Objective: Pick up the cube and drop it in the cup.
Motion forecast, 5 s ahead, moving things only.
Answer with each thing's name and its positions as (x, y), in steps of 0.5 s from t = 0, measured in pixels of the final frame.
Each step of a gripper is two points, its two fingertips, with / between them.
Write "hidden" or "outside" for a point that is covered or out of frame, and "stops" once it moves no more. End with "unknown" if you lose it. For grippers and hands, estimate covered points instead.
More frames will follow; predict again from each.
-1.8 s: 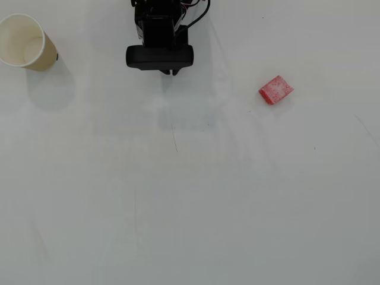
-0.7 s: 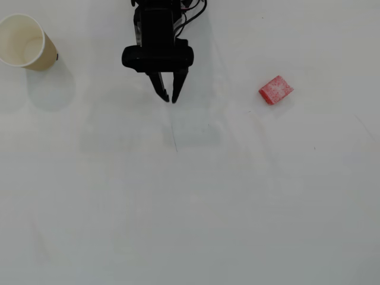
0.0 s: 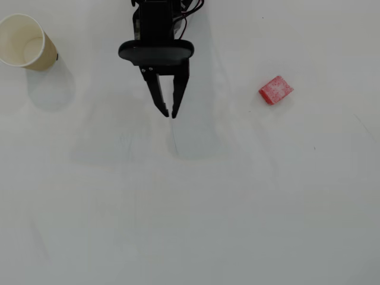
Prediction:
gripper: (171, 120)/(171, 120) (199, 116)/(199, 116) (234, 101)/(234, 101) (261, 79)/(261, 79) (264, 65)/(264, 65) (259, 64)/(256, 68) (258, 63)/(229, 95) (265, 61)/(235, 96) (265, 58)/(237, 93) (275, 59)/(248, 95) (284, 66)/(257, 102)

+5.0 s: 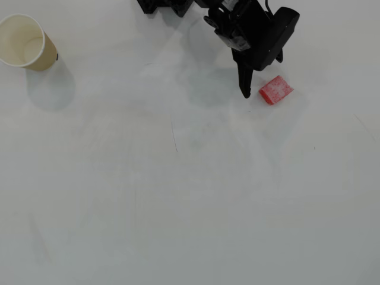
red cube: (276, 90) (276, 90) (275, 92) (275, 93) (275, 93) (275, 93) (274, 93) (274, 94) (268, 98) (257, 103) (223, 115)
gripper: (284, 66)/(257, 102) (290, 80)/(262, 114) (291, 88)/(262, 121) (291, 85)/(264, 118) (298, 84)/(271, 118) (291, 90)/(263, 123) (288, 93)/(260, 125) (287, 98)/(273, 112) (286, 98)/(276, 109) (282, 104)/(270, 115) (242, 125)/(226, 132)

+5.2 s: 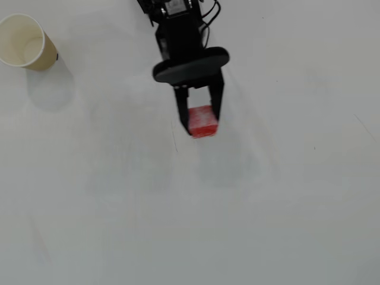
red cube: (202, 122) (138, 123) (81, 103) (53, 72) (24, 42) (14, 37) (8, 34) (15, 36) (19, 37) (19, 39) (23, 45)
gripper: (218, 134)/(201, 139) (147, 141)/(129, 139) (85, 124)/(68, 115) (41, 94)/(27, 81) (15, 61)/(5, 45) outside (1, 48)/outside (8, 49)/(1, 34) (19, 50)/(12, 35) (9, 50)/(2, 36) (8, 51)/outside

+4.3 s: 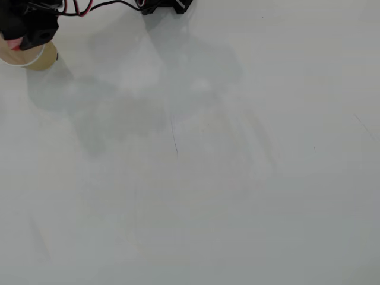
red cube: (17, 37) (21, 42) (25, 48) (28, 52) (28, 52) hidden (28, 52) stops
gripper: (13, 50)/(6, 35) (8, 51)/(2, 36) (10, 49)/outside (4, 52)/outside (3, 51)/(3, 51) (47, 106)/(47, 106) (146, 118)/(146, 118) (172, 104)/(172, 104) (172, 96)/(172, 96) (174, 84)/(174, 84) (173, 76)/(173, 76)

